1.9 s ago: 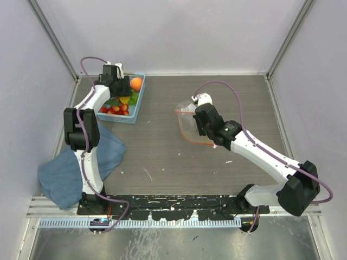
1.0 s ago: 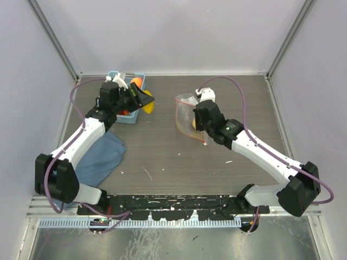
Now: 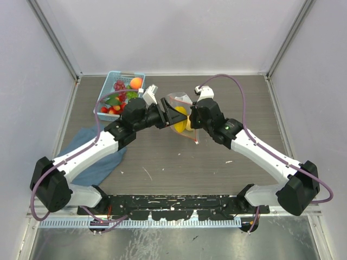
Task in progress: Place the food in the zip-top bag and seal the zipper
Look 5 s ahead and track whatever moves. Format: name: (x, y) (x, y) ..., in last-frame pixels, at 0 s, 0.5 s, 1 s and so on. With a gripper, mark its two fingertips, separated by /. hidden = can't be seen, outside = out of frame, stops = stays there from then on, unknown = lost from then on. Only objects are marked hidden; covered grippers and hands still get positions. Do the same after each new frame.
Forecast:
clear zip-top bag with red zipper: (185, 116) (186, 121) (189, 126) (190, 128) (188, 127) (187, 126) (186, 126) (186, 125) (185, 125) (187, 123) (191, 123)
yellow starfruit: (181, 119) (180, 119) (180, 119) (187, 132) (187, 133) (185, 132) (181, 132) (177, 133) (174, 133) (180, 131) (186, 131)
pale yellow round fruit: (192, 124) (195, 130) (198, 136) (202, 138) (200, 138) (198, 138) (193, 138) (189, 138) (184, 139) (190, 138) (196, 138)
robot's left gripper: (178, 119)/(185, 116) (177, 119)/(186, 117) (175, 116)/(186, 116) (173, 116)/(189, 116) (168, 115)/(185, 116) (155, 119)/(172, 120) (169, 121)/(170, 121) (172, 117)/(172, 117) (176, 119)/(177, 119) (175, 119)/(175, 119) (173, 116)/(179, 118)
robot's right gripper: (191, 118)/(191, 118) (187, 121)/(187, 121) (187, 121)/(187, 121) (188, 124)/(188, 124) (188, 123)/(188, 123) (188, 123)/(188, 123) (195, 121)/(195, 121) (205, 118)/(205, 118) (204, 117)/(207, 116) (205, 113)/(205, 113) (209, 114)/(209, 113)

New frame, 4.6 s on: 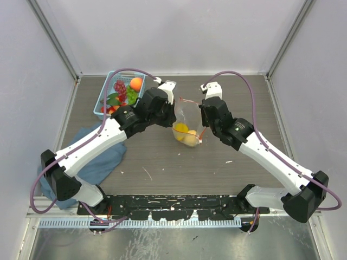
clear zip-top bag with red zipper: (188, 123) (191, 123) (194, 123) (195, 123) (195, 124) (194, 125) (194, 125) (193, 126) (193, 128) stops
yellow starfruit: (181, 131) (187, 131) (191, 131) (191, 131) (190, 132) (189, 133) (189, 133) (188, 134) stops
pale yellow round fruit: (191, 138) (196, 138) (200, 139) stops
orange peach: (136, 83) (136, 83) (136, 83) (136, 83) (136, 83) (137, 83) (140, 81) (142, 81) (142, 81) (140, 90) (139, 98)
green grape bunch: (132, 95) hidden hidden (132, 95) (132, 95) (132, 96) (135, 95) (136, 94) (136, 94) (133, 102) (131, 109)
light blue plastic basket: (120, 97) (120, 97) (120, 97) (120, 97) (120, 97) (121, 97) (124, 95) (125, 94) (125, 94) (121, 102) (119, 108)
red grape bunch: (120, 90) (120, 90) (120, 90) (120, 90) (120, 90) (121, 90) (125, 88) (126, 87) (126, 87) (125, 93) (124, 100)
red berry cluster with leaves: (114, 106) (114, 106) (114, 106) (114, 106) (115, 106) (115, 106) (118, 103) (118, 103) (119, 103) (115, 111) (110, 118)
robot's left gripper: (175, 119)/(175, 119) (169, 115)/(179, 118) (145, 104)/(164, 105) (127, 92)/(145, 91) (122, 80)/(138, 81) (129, 88)/(142, 89) (135, 89)/(142, 89) (129, 91)/(138, 92) (125, 104)/(136, 102) (114, 116)/(127, 114) (109, 121)/(124, 117)
robot's right gripper: (206, 113)/(206, 113) (210, 113)/(210, 113) (211, 113)/(211, 113) (211, 114)/(211, 114) (209, 115)/(209, 115) (208, 116)/(208, 116) (208, 117)/(208, 117) (207, 118)/(207, 118) (206, 120)/(206, 120) stops

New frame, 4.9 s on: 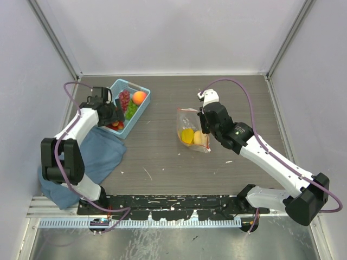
orange peach: (139, 98) (139, 98) (139, 98) (139, 98) (139, 99) (139, 99) (139, 100) (139, 100) (134, 96) (140, 100) (161, 110)
robot's left gripper: (109, 124)/(123, 120) (116, 107)/(131, 102) (126, 96)/(140, 91) (133, 98)/(147, 94) (135, 98)/(146, 95) (132, 100)/(146, 96) (134, 100)/(148, 95) (136, 101)/(147, 97) (129, 95)/(141, 92) (133, 97)/(145, 95) (154, 101)/(165, 106)

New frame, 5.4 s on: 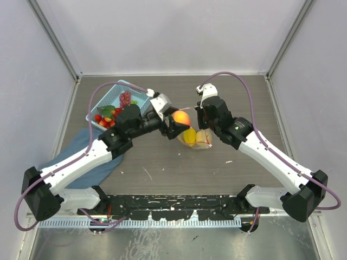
pale yellow round fruit: (203, 138) (204, 139) (205, 141) (205, 141) (205, 141) (204, 141) (204, 141) (204, 144) (203, 145) (206, 146) (209, 144)
orange peach: (181, 120) (186, 127) (189, 131) (192, 134) (193, 138) (193, 138) (192, 138) (192, 139) (193, 140) (196, 140) (199, 140)
robot's left gripper: (180, 112)/(188, 125) (187, 118)/(195, 133) (188, 112)/(197, 125) (186, 106)/(200, 123) (180, 110)/(196, 126) (168, 126)/(185, 135) (173, 134)/(181, 137) (180, 134)/(180, 134) (185, 132)/(185, 132) (183, 133)/(183, 133) (172, 128)/(182, 131)
robot's right gripper: (199, 117)/(199, 117) (198, 118)/(198, 117) (198, 118)/(198, 118) (201, 116)/(201, 116) (197, 118)/(197, 118) (197, 118)/(197, 118) (196, 119)/(196, 119) (196, 121)/(202, 119) (197, 132)/(205, 128) (206, 127)/(206, 127) (207, 125)/(207, 125)

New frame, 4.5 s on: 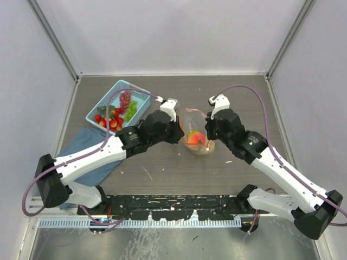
green grape bunch: (131, 110) (131, 110) (131, 110) (131, 110) (130, 110) (130, 110) (129, 110) (129, 110) (128, 111) (127, 106) (134, 102)
robot's left gripper: (183, 133)/(183, 133) (170, 127)/(181, 130) (138, 109)/(153, 109) (122, 110)/(137, 106) (126, 109)/(139, 107) (127, 111)/(140, 108) (121, 105)/(133, 102) (124, 114)/(135, 111) (129, 113)/(132, 112) (127, 105)/(129, 104) (132, 99)/(134, 99)

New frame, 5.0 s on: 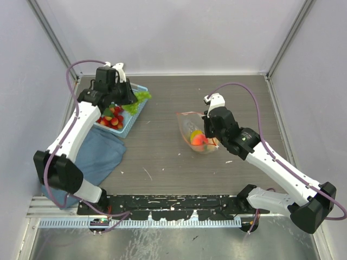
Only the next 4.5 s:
clear zip-top bag with red zipper: (197, 132) (196, 132) (195, 132) (194, 131) (192, 133) (189, 136) (189, 137) (189, 138) (188, 139) (188, 140)
yellow starfruit: (197, 138) (196, 137) (195, 136) (194, 135) (191, 136) (189, 138) (189, 140) stops
pale yellow round fruit: (211, 144) (211, 143) (210, 142) (208, 142) (206, 143) (203, 146) (203, 149) (203, 151) (204, 149) (205, 147)
orange peach: (200, 141) (198, 141) (196, 140) (194, 141) (191, 144) (188, 146) (188, 148) (189, 149) (191, 150) (192, 151)
green grape bunch: (136, 102) (150, 115) (168, 129) (175, 135) (176, 131) (175, 132) (178, 133) (181, 133) (181, 138) (180, 143)
robot's left gripper: (133, 100)/(136, 99) (147, 113)/(149, 113) (166, 128)/(168, 127) (172, 133)/(174, 131) (173, 128)/(175, 126) (173, 129)/(175, 127) (176, 128)/(179, 125) (173, 125)/(182, 121) (158, 127)/(168, 124) (159, 142)/(166, 140)
robot's right gripper: (206, 125)/(206, 125) (204, 124)/(204, 124) (201, 123)/(201, 123) (199, 123)/(199, 123) (196, 125)/(196, 125) (190, 128)/(190, 128) (187, 130)/(187, 130) stops

